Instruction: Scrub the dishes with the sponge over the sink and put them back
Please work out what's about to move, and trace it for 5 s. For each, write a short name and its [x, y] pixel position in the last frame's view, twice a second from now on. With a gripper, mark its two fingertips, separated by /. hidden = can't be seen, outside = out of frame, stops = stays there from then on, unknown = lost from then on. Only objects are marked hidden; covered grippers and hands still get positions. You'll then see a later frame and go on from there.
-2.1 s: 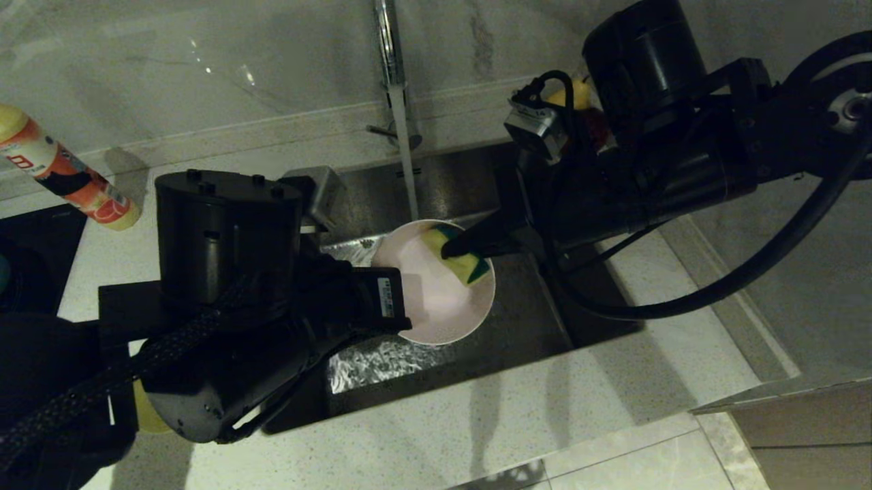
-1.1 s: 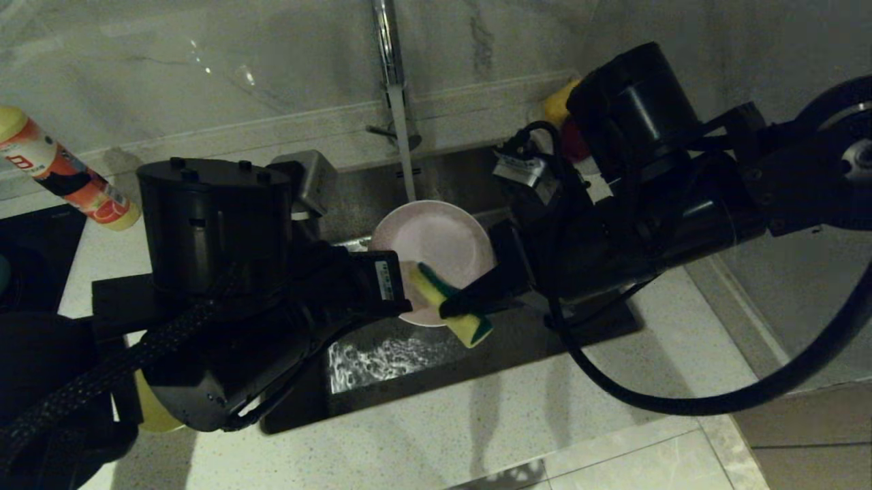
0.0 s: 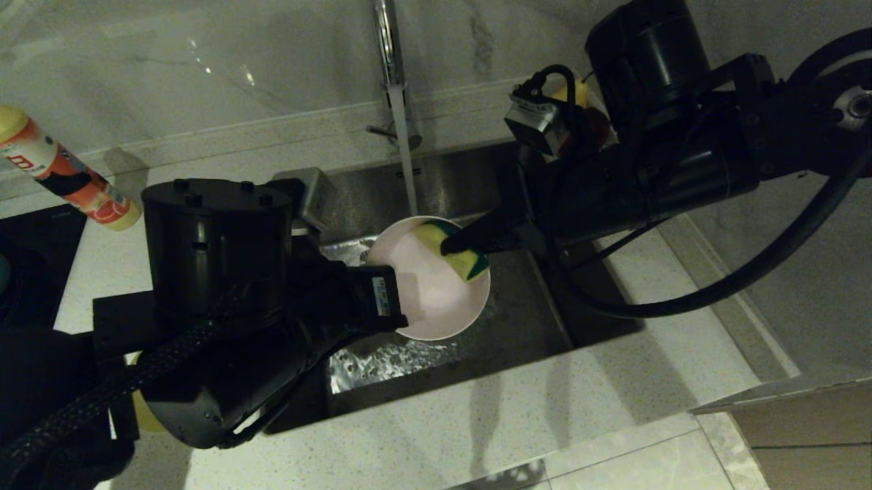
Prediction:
pink bowl: [428, 278] [417, 265] [418, 252] [418, 255] [418, 257] [415, 259] [409, 260] [381, 252] [373, 263] [389, 250] [401, 240]
yellow and green sponge: [451, 249] [466, 285] [443, 298] [446, 272] [448, 246] [457, 243] [469, 255] [534, 231] [617, 240] [658, 270] [665, 277]
robot's left gripper: [381, 269]/[382, 269] [372, 259]/[373, 259] [373, 249]/[374, 249] [374, 248]/[375, 248] [373, 253]/[374, 253] [373, 256]/[375, 256] [369, 258]/[370, 258] [339, 248]/[340, 248] [332, 271]/[333, 271] [352, 266]/[353, 266] [366, 258]/[367, 257]
robot's right gripper: [446, 253]/[447, 253] [470, 300]/[471, 300] [439, 310]/[440, 310] [426, 308]/[427, 308] [442, 243]/[443, 244] [439, 242]/[440, 243] [464, 268]/[465, 269] [520, 245]/[521, 246] [609, 253]/[609, 254] [651, 285]/[651, 285] [653, 293]/[653, 294]

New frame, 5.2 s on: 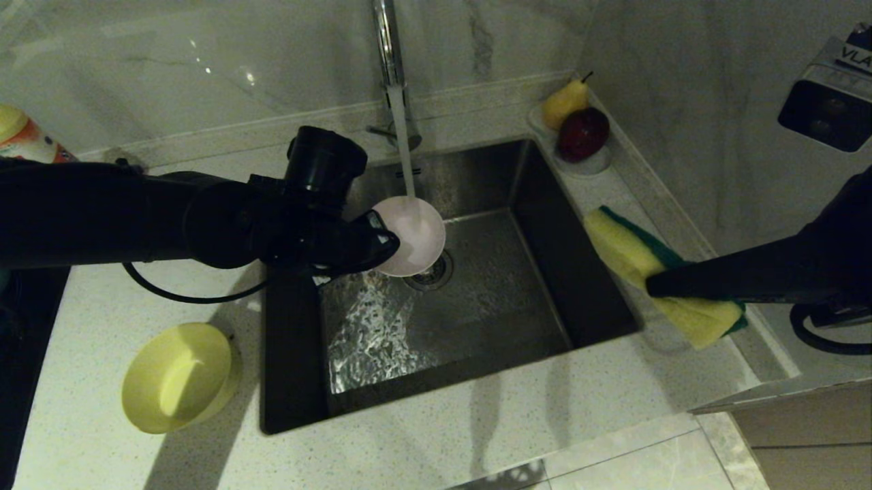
pink bowl: [405, 237] [396, 234] [387, 231] [377, 229] [358, 228] [343, 222] [324, 151] [294, 82] [278, 47] [265, 21] [253, 66]
yellow and green sponge: [665, 278] [665, 278] [665, 278] [665, 278] [670, 282] [674, 286] [672, 294] [668, 308] [661, 313] [652, 317] [654, 316]
robot's left gripper: [370, 255]/[371, 254] [370, 261]/[371, 261] [372, 276]/[373, 276] [338, 245]/[338, 245] [298, 200]/[299, 200] [309, 236]/[309, 236] [290, 169]/[291, 169] [260, 100]/[261, 100] [241, 48]/[242, 47] [217, 7]/[218, 7] outside
robot's right gripper: [653, 292]/[653, 293] [650, 300]/[650, 300] [646, 292]/[646, 293] [655, 294]/[655, 295] [666, 299]/[665, 299] [661, 302]/[661, 303] [660, 310]/[660, 311] [657, 324]/[657, 324] [654, 329]/[654, 330] [642, 332]/[642, 332] [638, 329]/[639, 330]

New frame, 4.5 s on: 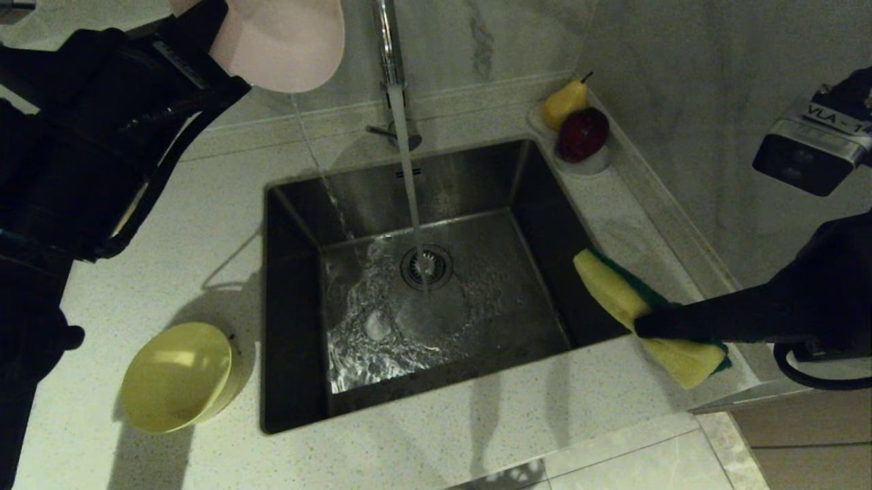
pink bowl: [264, 19] [252, 70] [240, 120] [223, 167] [138, 169] [108, 215] [105, 232] [104, 248] [104, 261] stops
yellow and green sponge: [651, 317] [655, 316] [658, 315] [660, 315] [650, 321] [646, 326] [652, 328] [659, 329] [665, 330] stops
robot's left gripper: [215, 5]/[216, 4] [208, 1]/[209, 1] [241, 116]/[242, 115] [187, 198]/[188, 197] [105, 208]/[106, 207] [83, 256]/[83, 255] [79, 290]/[80, 290] [82, 300]/[82, 299] [67, 312]/[90, 279] [10, 265]/[44, 211] [4, 255]/[5, 254]
robot's right gripper: [641, 332]/[641, 333] [639, 329]/[639, 330] [647, 332]/[647, 332] [651, 329]/[651, 330] [641, 335]/[642, 335] [639, 340]/[640, 341] [641, 349]/[641, 350] [647, 345]/[648, 346] [657, 344]/[658, 344] stops

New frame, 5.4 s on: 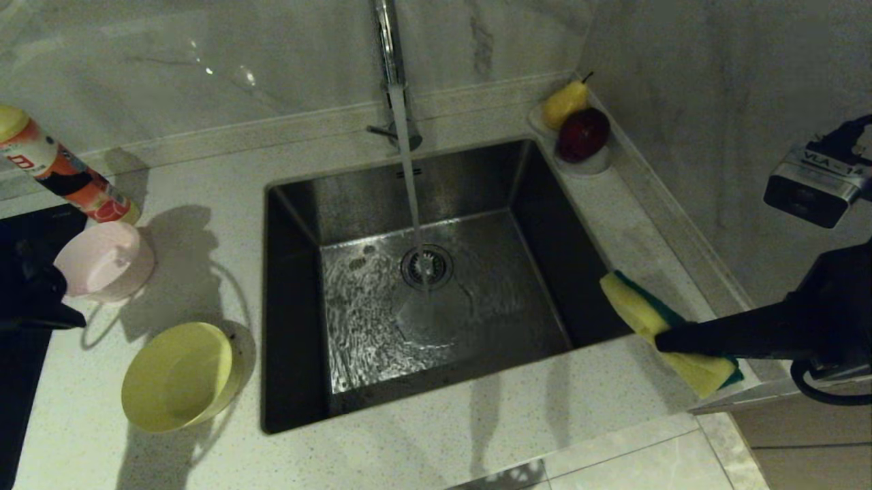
yellow bowl: [181, 377] [181, 377] [181, 377] [181, 377] [181, 377] [181, 376] [175, 363] [170, 336] [184, 266] [247, 212] [353, 229]
yellow and green sponge: [670, 333] [675, 343] [668, 348] [660, 352] [666, 357] [662, 363] [664, 370] [669, 374] [680, 382] [689, 390] [704, 392]
robot's left gripper: [75, 322]/[76, 322] [77, 367]/[130, 334] [79, 398]/[156, 353] [87, 411]/[171, 361] [91, 406]/[175, 356] [93, 411]/[178, 361] [120, 397]/[155, 376] [136, 376]/[137, 376] [140, 293]/[141, 293] [231, 242]/[231, 241] [321, 256]/[322, 255]
robot's right gripper: [662, 347]/[663, 348] [667, 357]/[668, 358] [660, 361]/[660, 362] [653, 363]/[653, 364] [659, 369]/[660, 370] [654, 375]/[655, 375] [657, 381]/[658, 382] [660, 385]/[660, 385] [673, 396]/[673, 396] [683, 409]/[683, 409] [697, 407]/[697, 407]

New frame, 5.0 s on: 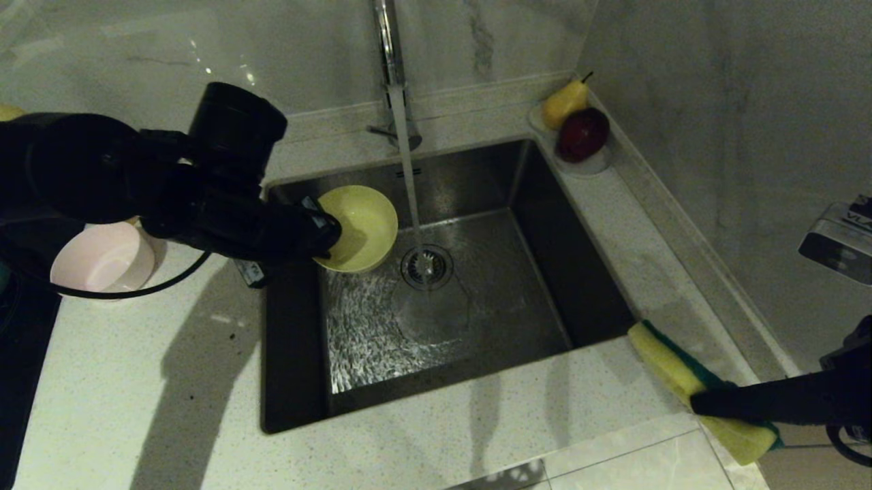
yellow bowl: [353, 229] [389, 244] [402, 248] [407, 248] [399, 240] [373, 213] [330, 181] [302, 140] [280, 113] [284, 145] [321, 235]
yellow and green sponge: [704, 392] [706, 399] [703, 402] [701, 403] [705, 410] [708, 413] [710, 415] [701, 417] [690, 416] [688, 407] [679, 374]
robot's left gripper: [321, 256]/[322, 255] [359, 270]/[360, 269] [372, 269]/[373, 268] [375, 272]/[375, 272] [371, 267]/[372, 266] [336, 239]/[337, 238] [293, 201]/[293, 201] [266, 149]/[267, 149] [242, 113]/[243, 113] [255, 150]/[256, 149] [291, 247]/[291, 247]
robot's right gripper: [697, 407]/[697, 407] [698, 414]/[699, 414] [698, 424]/[698, 424] [693, 421]/[693, 421] [696, 426]/[696, 426] [700, 428]/[700, 428] [702, 430]/[702, 430] [695, 432]/[695, 432] [682, 430]/[682, 430] [681, 424]/[681, 424] [675, 389]/[675, 389]

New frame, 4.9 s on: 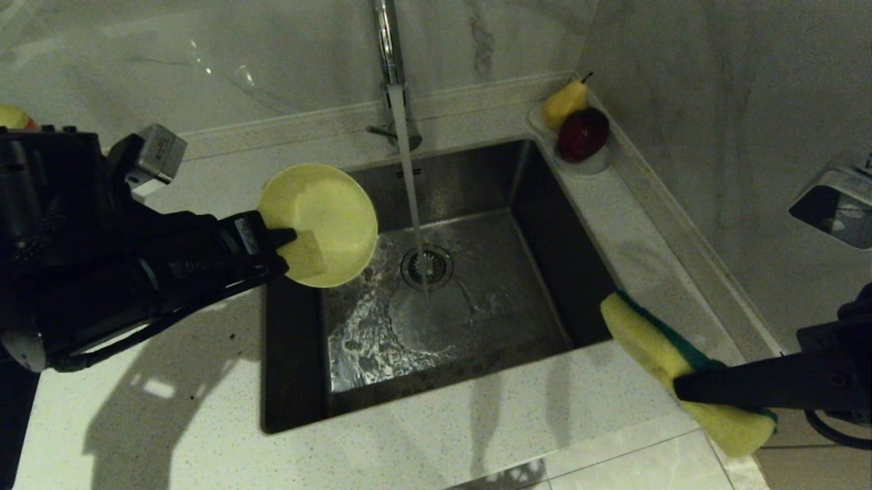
yellow bowl: [317, 226] [346, 295] [370, 300] [394, 288] [413, 284] [421, 289] [426, 294] [429, 298] [433, 302] stops
yellow and green sponge: [688, 374] [619, 373] [550, 372] [482, 372] [440, 367] [437, 353] [441, 333] [445, 310] [450, 286] [458, 283] [465, 289]
robot's left gripper: [287, 234]/[288, 234] [313, 301]/[314, 301] [353, 346]/[354, 346] [362, 301]/[363, 300] [371, 293]/[372, 293] [382, 299]/[382, 299] [380, 292]/[382, 292] [392, 297]/[393, 297] [391, 301]/[392, 301] [390, 307]/[391, 307] [383, 299]/[383, 299]
robot's right gripper: [679, 391]/[679, 391] [615, 393]/[615, 392] [530, 386]/[531, 386] [465, 393]/[466, 392] [436, 384]/[437, 384] [433, 369]/[435, 369] [432, 347]/[434, 347] [426, 327]/[428, 327] [447, 290]/[448, 291] [459, 276]/[460, 277] [468, 315]/[470, 315]

